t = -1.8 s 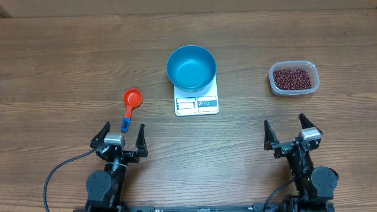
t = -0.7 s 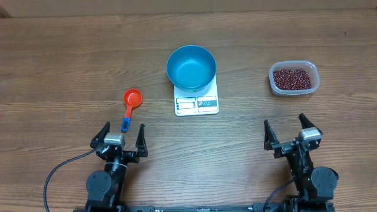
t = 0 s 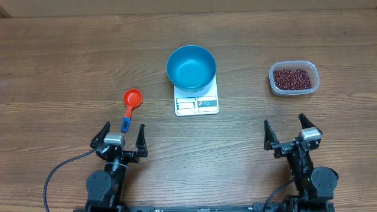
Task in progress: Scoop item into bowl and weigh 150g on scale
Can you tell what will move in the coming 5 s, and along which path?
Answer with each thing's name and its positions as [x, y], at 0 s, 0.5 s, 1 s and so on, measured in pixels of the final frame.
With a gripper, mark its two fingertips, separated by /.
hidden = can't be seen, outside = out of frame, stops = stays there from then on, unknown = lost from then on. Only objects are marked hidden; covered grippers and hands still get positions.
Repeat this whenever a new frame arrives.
robot's left gripper: [111, 123]/[142, 126] [111, 123]/[142, 126] [111, 123]/[142, 126] [111, 123]/[142, 126] [110, 124]/[141, 126] [103, 126]/[135, 127] [100, 124]/[133, 124] [102, 110]/[135, 110] [102, 102]/[134, 102] [91, 106]/[123, 106] [90, 105]/[121, 105]

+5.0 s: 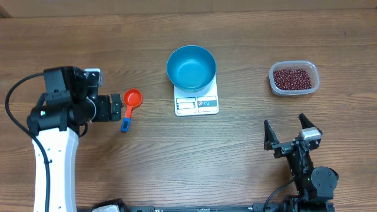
robot's left gripper: [90, 105]/[121, 105] [90, 99]/[120, 98] [96, 101]/[124, 100] [110, 102]/[136, 104] stops

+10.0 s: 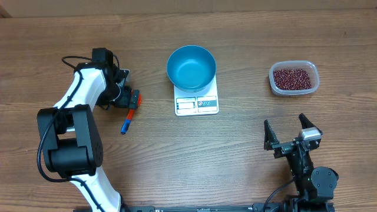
robot's left gripper: [112, 103]/[136, 106] [112, 103]/[136, 106] [112, 103]/[136, 106] [112, 103]/[136, 105] [112, 103]/[136, 105] [111, 105]/[136, 107] [109, 97]/[135, 99] stops

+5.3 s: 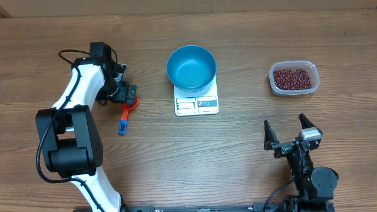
robot's left gripper: [107, 98]/[133, 101] [109, 100]/[134, 103] [110, 101]/[135, 103] [114, 101]/[132, 103] [115, 101]/[130, 103] [119, 101]/[127, 102] [122, 101]/[124, 101] stops

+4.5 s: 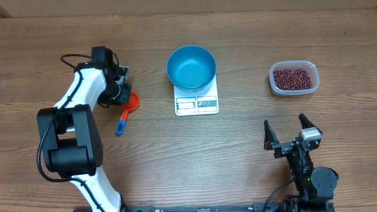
red measuring scoop with blue handle tip: [128, 109] [128, 109] [128, 109] [128, 109] [128, 109] [128, 109] [128, 109] [128, 109] [128, 110] [128, 111] [128, 98]
robot's left gripper: [123, 101]/[123, 101] [123, 101]/[123, 101] [123, 101]/[123, 101] [123, 101]/[123, 101] [123, 101]/[123, 101] [123, 101]/[123, 101] [123, 101]/[123, 101] [123, 101]/[123, 101] [123, 101]/[123, 101] [124, 103]/[124, 103] [124, 89]/[124, 89]

